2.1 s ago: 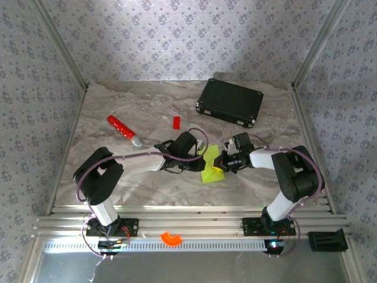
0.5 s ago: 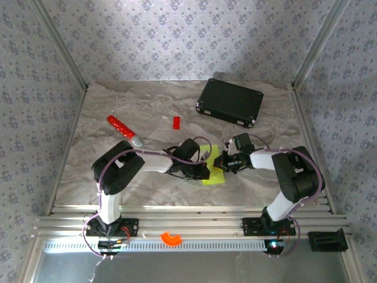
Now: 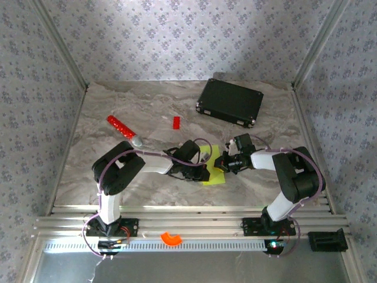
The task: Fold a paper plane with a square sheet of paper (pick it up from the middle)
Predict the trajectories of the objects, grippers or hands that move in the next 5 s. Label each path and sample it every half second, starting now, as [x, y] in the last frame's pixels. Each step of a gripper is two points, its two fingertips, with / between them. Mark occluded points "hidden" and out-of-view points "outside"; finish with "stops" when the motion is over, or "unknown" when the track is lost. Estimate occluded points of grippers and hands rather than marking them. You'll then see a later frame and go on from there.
robot's right gripper: [214, 167]/[214, 167] [215, 167]/[215, 167] [215, 167]/[215, 167] [215, 167]/[215, 167] [215, 167]/[215, 167] [216, 167]/[216, 167] [216, 164]/[216, 164] [219, 170]/[219, 170] [226, 161]/[226, 161] [215, 172]/[215, 172] [216, 171]/[216, 171]

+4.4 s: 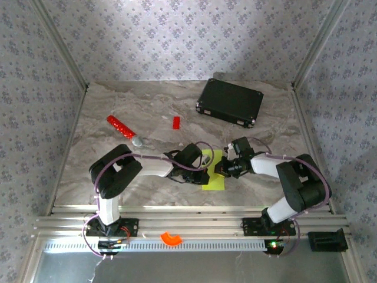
robot's left gripper: [208, 183]/[208, 183] [213, 177]/[213, 177] [208, 183]/[208, 183] [204, 189]/[204, 189] [207, 178]/[207, 178] [208, 180]/[208, 180] [208, 180]/[208, 180] [208, 180]/[208, 180] [208, 180]/[208, 180] [217, 173]/[217, 173] [213, 178]/[213, 178]
robot's right gripper: [214, 172]/[215, 172] [216, 171]/[216, 171] [216, 171]/[216, 171] [216, 171]/[216, 171] [216, 171]/[216, 171] [218, 169]/[218, 169] [213, 174]/[213, 174] [226, 166]/[226, 166] [219, 170]/[219, 170] stops

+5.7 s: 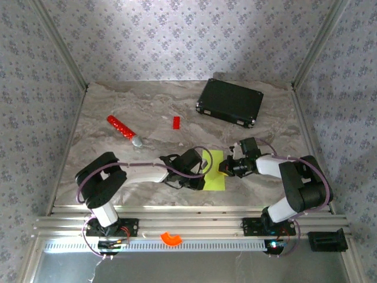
yellow-green sheet of paper: [213, 170] [213, 170] [213, 170] [214, 170] [214, 170] [214, 168] [212, 167] [213, 168] [212, 168] [224, 159] [233, 152]
robot's left gripper: [202, 186]/[202, 186] [207, 171]/[207, 171] [206, 173]/[206, 173] [206, 173]/[206, 173] [207, 173]/[207, 173] [207, 173]/[207, 173] [207, 173]/[207, 173] [207, 173]/[207, 173] [207, 173]/[207, 173] [195, 164]/[199, 164] [166, 156]/[171, 154]
robot's right gripper: [218, 170]/[218, 170] [219, 168]/[224, 170] [217, 187]/[223, 190] [217, 186]/[224, 190] [217, 184]/[224, 188] [215, 179]/[222, 184] [215, 168]/[221, 173] [216, 165]/[220, 168] [218, 165]/[219, 166] [219, 155]/[219, 155] [236, 146]/[237, 146]

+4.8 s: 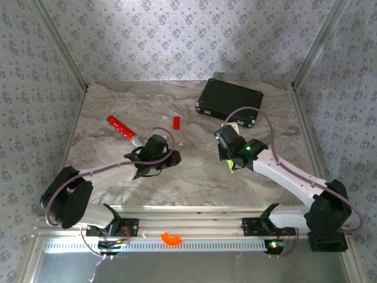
yellow-green sheet of paper: [233, 152] [233, 152] [213, 165] [210, 164] [209, 164] [209, 164] [209, 164] [209, 164] [209, 164] [208, 164] [202, 160]
robot's left gripper: [174, 159]/[179, 157] [156, 154]/[161, 152] [148, 158]/[154, 155] [161, 163]/[167, 160] [189, 164]/[195, 162] [198, 164]/[203, 163] [197, 167]/[203, 165] [199, 168]/[202, 166] [199, 167]/[201, 166] [199, 166]/[200, 166] [194, 160]/[194, 160]
robot's right gripper: [229, 147]/[229, 147] [233, 150]/[233, 150] [207, 161]/[208, 160] [210, 154]/[216, 155] [217, 162]/[217, 162] [217, 165]/[217, 165] [217, 165]/[217, 165] [217, 165]/[217, 165] [217, 165]/[218, 165] [217, 162]/[220, 165] [201, 174]/[208, 169]

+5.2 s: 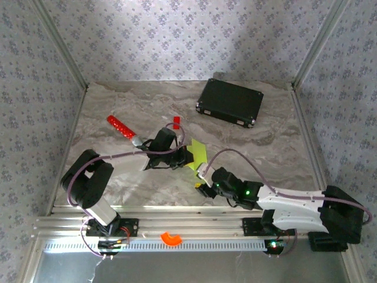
yellow-green sheet of paper: [199, 159] [199, 159] [200, 160] [199, 160] [199, 160] [199, 161] [199, 161] [199, 163] [198, 166] [197, 170] [198, 169]
robot's left gripper: [194, 161]/[194, 160] [194, 160]/[194, 160] [194, 161]/[195, 160] [195, 161]/[195, 160] [195, 161]/[196, 161] [195, 161]/[196, 161] [195, 162]/[195, 162] [187, 164]/[196, 159] [177, 155]/[184, 151] [194, 152]/[195, 152] [196, 159]/[196, 159]
robot's right gripper: [197, 183]/[204, 174] [198, 177]/[204, 170] [201, 171]/[205, 167] [202, 175]/[207, 170] [202, 175]/[206, 171] [202, 174]/[205, 171] [201, 174]/[204, 172] [201, 177]/[201, 176] [195, 177]/[195, 176] [194, 182]/[194, 182] [198, 178]/[198, 178]

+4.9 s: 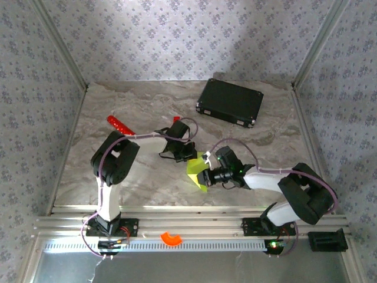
robot's left gripper: [196, 159]/[196, 159] [196, 159]/[196, 159] [196, 159]/[196, 159] [196, 159]/[196, 159] [196, 159]/[196, 159] [196, 159]/[196, 159] [196, 159]/[196, 159] [196, 159]/[196, 159] [195, 158]/[196, 158] [192, 152]/[193, 151] [192, 161]/[192, 161]
robot's right gripper: [196, 179]/[196, 179] [201, 177]/[201, 177] [203, 176]/[203, 176] stops

